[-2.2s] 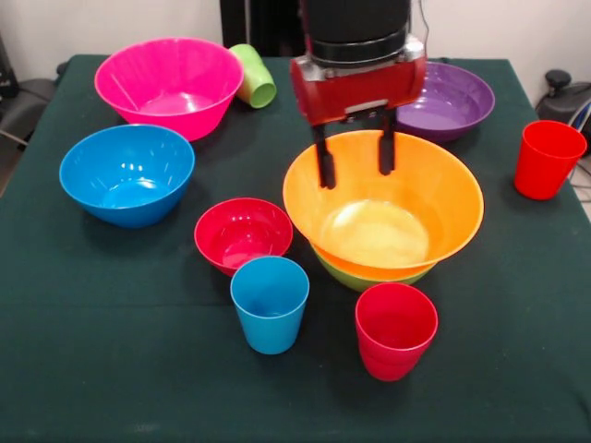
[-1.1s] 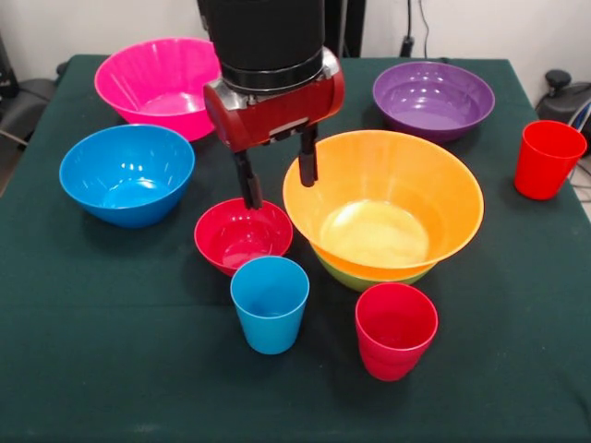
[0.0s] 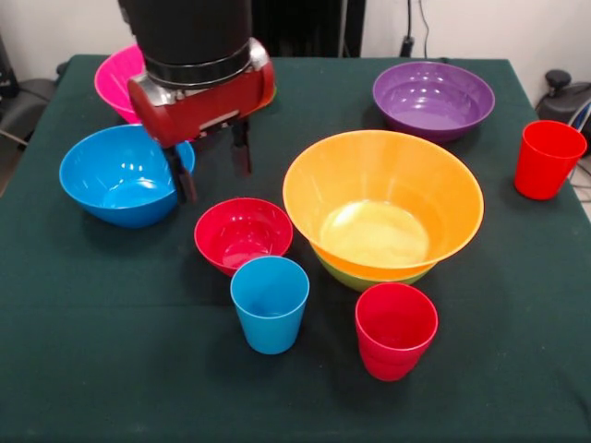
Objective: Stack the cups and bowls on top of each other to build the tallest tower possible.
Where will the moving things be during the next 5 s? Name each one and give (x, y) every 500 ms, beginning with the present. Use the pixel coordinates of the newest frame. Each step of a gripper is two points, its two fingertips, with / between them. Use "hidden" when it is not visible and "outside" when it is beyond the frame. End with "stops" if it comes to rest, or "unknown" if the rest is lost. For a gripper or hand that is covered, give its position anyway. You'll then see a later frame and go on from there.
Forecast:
gripper: (247, 176)/(207, 195) (186, 171)/(145, 187) (176, 152)/(133, 160) (219, 129)/(177, 133) (228, 132)/(190, 137) (208, 135)/(171, 138) (220, 137)/(185, 141) (234, 149)/(202, 154) (233, 153)/(201, 157) (214, 158)/(181, 161) (195, 162)/(161, 164)

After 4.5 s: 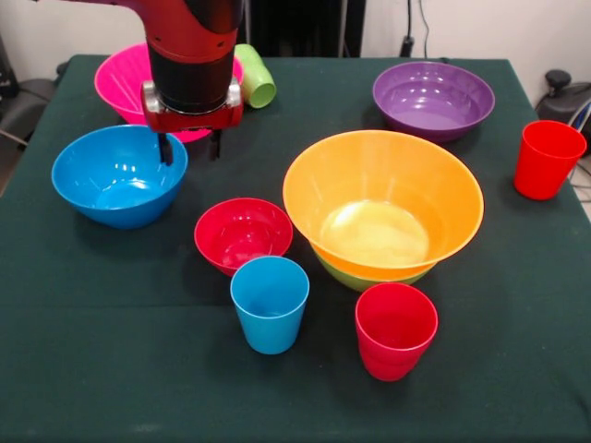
blue bowl: (120, 176) (120, 176) (121, 175) (131, 170) (135, 168) (127, 170) (118, 173) (108, 177) stops
gripper: (209, 159)/(175, 162) (192, 162)/(157, 164) (186, 161)/(152, 163) (198, 168)/(165, 170) (199, 168)/(167, 171) (195, 167)/(162, 169) (191, 165)/(157, 167) (190, 164)/(156, 166) (189, 164)/(155, 166) (198, 173)/(165, 175) (200, 189)/(169, 192)

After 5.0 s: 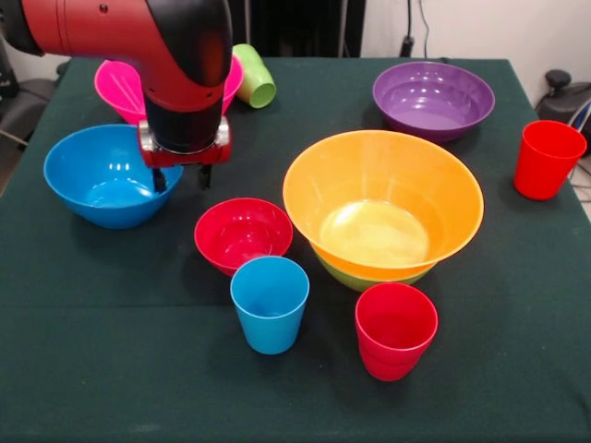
blue bowl: (113, 176) (100, 183) (59, 182) (48, 181) (61, 173) (86, 163) (122, 152) (157, 135) (201, 137) (278, 160) (374, 177)
gripper: (202, 188)/(171, 191) (179, 187)/(147, 189) (125, 177)/(124, 177) (117, 174)/(117, 174) (124, 167)/(124, 167) (156, 153)/(156, 153) (204, 140)/(204, 140) (240, 122)/(240, 122) (277, 122)/(277, 122) (360, 146)/(360, 146) (441, 159)/(441, 159)

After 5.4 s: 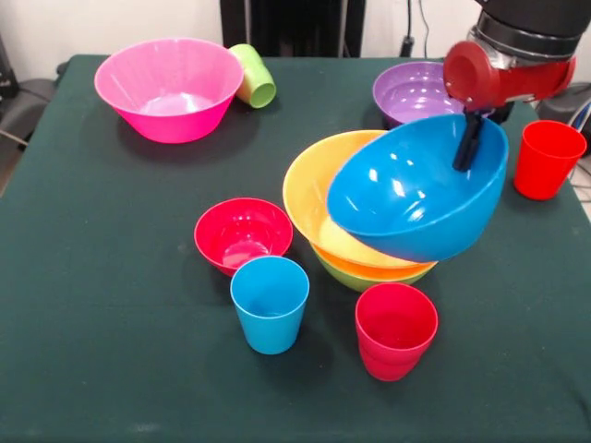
blue bowl: (417, 187) (403, 186) (380, 180) (362, 178) (363, 181) (388, 206) stops
gripper: (476, 167)/(476, 167) (460, 168)/(460, 168) (430, 160)/(430, 160) (414, 160)/(414, 160) (419, 164)/(416, 165) (453, 162)/(421, 167) (452, 158)/(419, 163) (416, 137)/(379, 139) (269, 103)/(228, 104) (156, 90)/(118, 96) (190, 90)/(157, 101)

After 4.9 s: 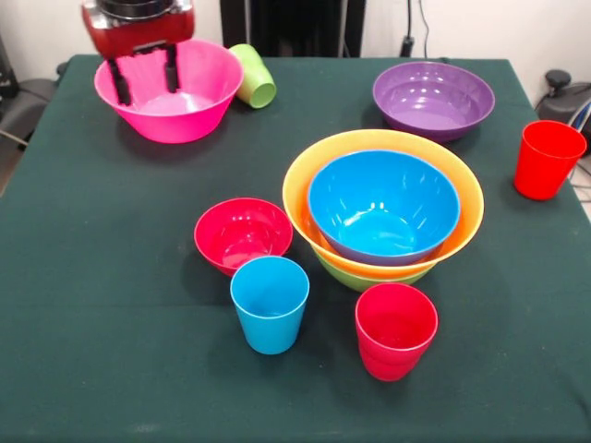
gripper: (172, 91)/(137, 100) (218, 89)/(186, 102) (221, 99)/(192, 114) (216, 108)/(193, 127) (200, 91)/(178, 111) (167, 85)/(146, 106) (159, 93)/(141, 115) (169, 99)/(152, 121) (171, 104)/(155, 126) (179, 111)/(165, 133) (185, 115)/(172, 137)

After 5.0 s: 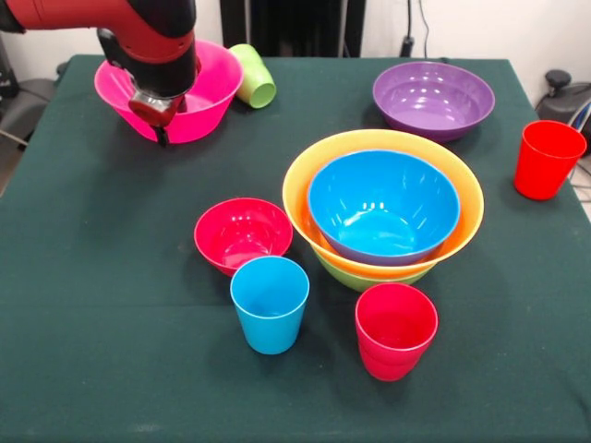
pink bowl: (169, 90) (171, 87) (172, 86) (174, 86) (215, 104) (234, 109) (252, 83) (236, 54) (263, 66) (269, 104) (264, 174)
green cup: (251, 76) (251, 76) (257, 74) (263, 72) (260, 72) (255, 74) hidden hidden hidden (248, 75) (248, 75)
gripper: (186, 115)/(173, 137) (187, 123)/(176, 141) (176, 128)/(176, 129) (173, 126)/(173, 126) (183, 137)/(183, 137) (206, 151)/(206, 151) (199, 113)/(199, 113) (183, 101)/(183, 101) (207, 107)/(207, 107) (212, 157)/(212, 157) (196, 226)/(196, 226)

